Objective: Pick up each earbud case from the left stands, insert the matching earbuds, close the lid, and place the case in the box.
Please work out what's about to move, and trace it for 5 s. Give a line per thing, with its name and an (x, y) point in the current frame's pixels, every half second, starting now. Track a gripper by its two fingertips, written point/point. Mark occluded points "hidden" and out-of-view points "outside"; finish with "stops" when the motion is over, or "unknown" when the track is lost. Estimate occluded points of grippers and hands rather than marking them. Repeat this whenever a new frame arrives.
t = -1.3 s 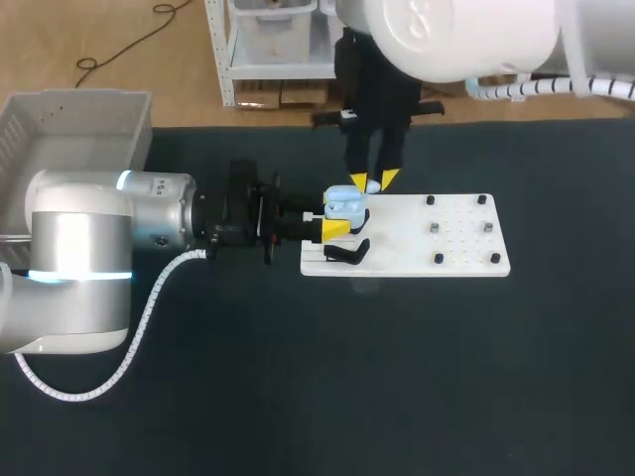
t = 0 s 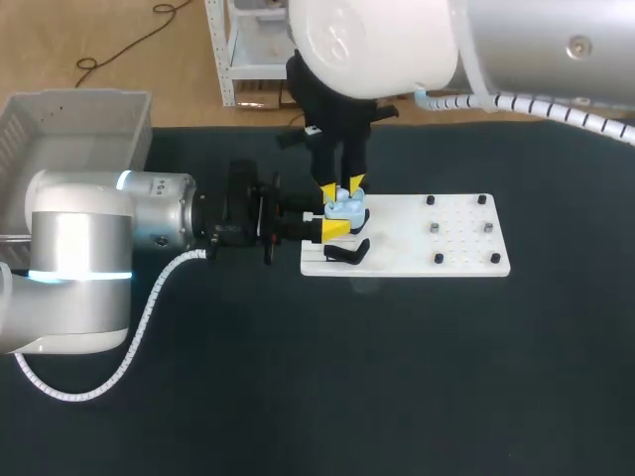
light blue earbud: (342, 196) (341, 197) (340, 198) (340, 199) (339, 200) (337, 202) (337, 204) stops
robot's right gripper: (335, 198)/(347, 195) (334, 201)/(345, 198) (333, 200)/(344, 196) (334, 200)/(345, 196) (332, 201)/(343, 197) (331, 203)/(341, 199) (324, 205)/(343, 198) (324, 183)/(373, 171) (350, 171)/(416, 166) (351, 183)/(417, 179) (348, 174)/(414, 171)

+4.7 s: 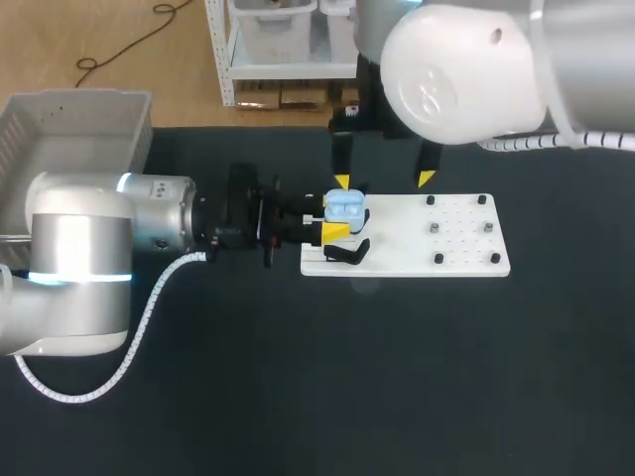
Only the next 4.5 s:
light blue earbud case: (344, 212) (344, 208) (344, 208) (344, 210) (344, 212) (337, 199) (295, 162) (204, 128) (102, 125) (42, 123)
robot's left gripper: (348, 212)/(348, 225) (349, 209)/(349, 223) (349, 209)/(349, 223) (349, 210)/(349, 223) (349, 209)/(349, 223) (349, 209)/(349, 223) (307, 152)/(308, 166) (192, 115)/(199, 126) (72, 121)/(82, 128) (28, 133)/(39, 138)
robot's right gripper: (351, 188)/(417, 184) (352, 170)/(419, 166) (359, 176)/(423, 174) (354, 190)/(418, 189) (358, 197)/(422, 197) (366, 163)/(433, 163) (406, 170)/(471, 175) stops

